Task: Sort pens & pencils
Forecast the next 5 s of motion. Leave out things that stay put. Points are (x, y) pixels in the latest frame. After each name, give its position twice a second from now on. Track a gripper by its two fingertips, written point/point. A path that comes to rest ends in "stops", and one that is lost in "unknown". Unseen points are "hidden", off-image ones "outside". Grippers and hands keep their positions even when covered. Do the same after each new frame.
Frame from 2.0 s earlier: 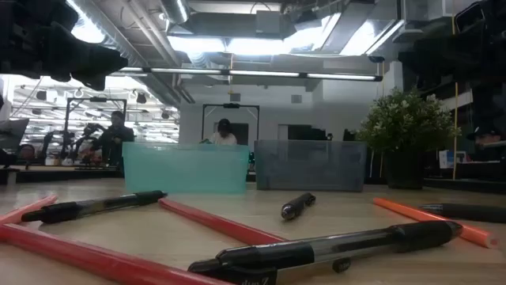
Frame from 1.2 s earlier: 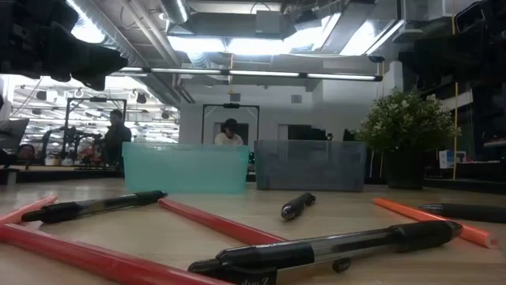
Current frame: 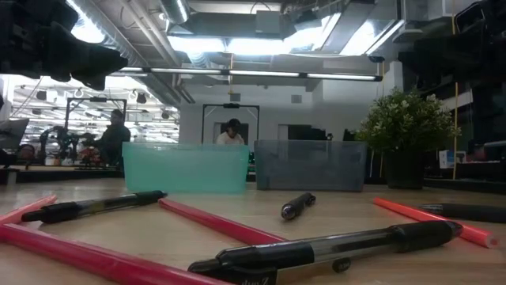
robot's left gripper: (127, 62)/(120, 57) (127, 62)/(120, 57) (127, 60)/(120, 54) (129, 58)/(122, 52) (139, 5)/outside (141, 32)/(138, 21) (113, 47)/(112, 35) (104, 67)/(104, 61) (99, 75)/(99, 72) (88, 80)/(88, 78) (86, 80)/(85, 80)
robot's right gripper: (414, 44)/(398, 55) (414, 45)/(398, 55) (414, 43)/(399, 49) (411, 34)/(397, 45) outside (422, 31)/(405, 56) (431, 50)/(420, 87) (383, 112)/(402, 127) (374, 143)/(402, 161) (369, 161)/(403, 180) (372, 172)/(407, 185)

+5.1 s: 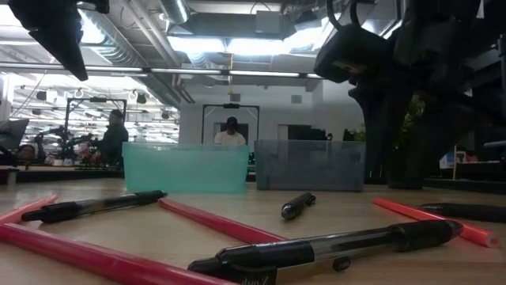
black pen: (500, 214) (500, 214) (500, 214) (500, 214) (500, 214) (500, 214) (500, 214) (500, 214) (500, 213) (500, 213) (489, 197)
robot's left gripper: (86, 80)/(85, 80) (88, 80)/(87, 80) (88, 80)/(87, 80) (88, 79)/(88, 79) (93, 78)/(93, 77) stops
robot's right gripper: (373, 175)/(408, 187) (379, 180)/(415, 191) (474, 196)/outside outside outside outside outside outside outside outside outside

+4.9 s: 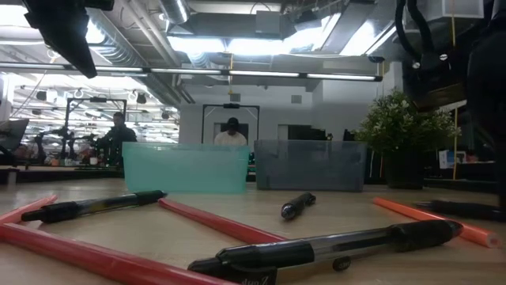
black pen: (498, 213) (452, 133) (361, 129) (318, 116) (313, 143) (311, 166) (311, 180) stops
robot's right gripper: outside (426, 135)/(427, 135) (348, 132)/(348, 131) (310, 114)/(310, 113) (306, 151)/(306, 150) (302, 154)/(301, 152) (298, 146)/(298, 143) (295, 85)/(295, 88) (305, 97)/(297, 102) (331, 146)/(316, 147) (317, 153)/(293, 150)

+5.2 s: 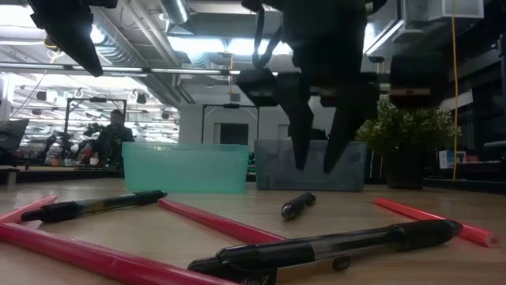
black pen: (299, 205) (299, 205) (300, 203) (299, 203) (297, 202) (295, 202) (294, 203) (286, 201) (279, 199) (283, 199) (287, 200)
robot's right gripper: (324, 175)/(299, 172) (328, 204)/(302, 201) (307, 181)/(283, 178) (310, 186)/(286, 184) (318, 207)/(294, 204) (307, 205)/(296, 203) (302, 204)/(295, 203) (289, 190)/(286, 189) (296, 186)/(282, 184) (301, 208)/(283, 204) (295, 211)/(283, 208)

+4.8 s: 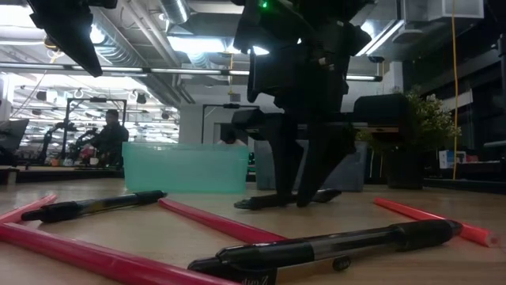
black pen: (288, 199) (287, 200) (284, 196) (282, 178) (285, 147) (288, 116) (290, 99) (295, 130) (300, 158) (303, 177) (303, 182)
robot's left gripper: (99, 77)/(100, 75) (100, 77)/(100, 75) (101, 76)/(101, 74) (101, 76)/(101, 74) (102, 75)/(103, 73) (103, 78)/(104, 76) (103, 88)/(103, 88) stops
robot's right gripper: (299, 211)/(281, 207) (291, 210)/(285, 209) (281, 199)/(276, 197) (284, 186)/(279, 184) (282, 157)/(278, 155) (286, 120)/(283, 119) (291, 104)/(290, 103) (291, 132)/(291, 132) (296, 154)/(295, 153) (296, 158)/(295, 157) (293, 148)/(291, 147)

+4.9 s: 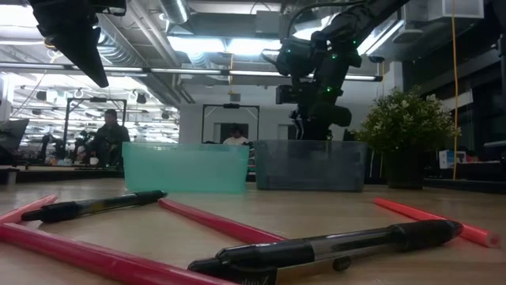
robot's left gripper: (106, 87)/(106, 87) (106, 87)/(106, 87) (103, 87)/(103, 87) (103, 87)/(104, 86) (100, 88)/(100, 87) (99, 88)/(99, 87) (100, 88)/(100, 87) (96, 86)/(96, 85) stops
robot's right gripper: (296, 156)/(294, 155) (280, 67)/(275, 72) (363, 52)/(343, 61) (376, 67)/(346, 80) (370, 144)/(337, 151) (385, 139)/(323, 153) (400, 177)/(334, 183) (401, 219)/(336, 219) (404, 258)/(339, 251) outside (399, 274)/(353, 267)

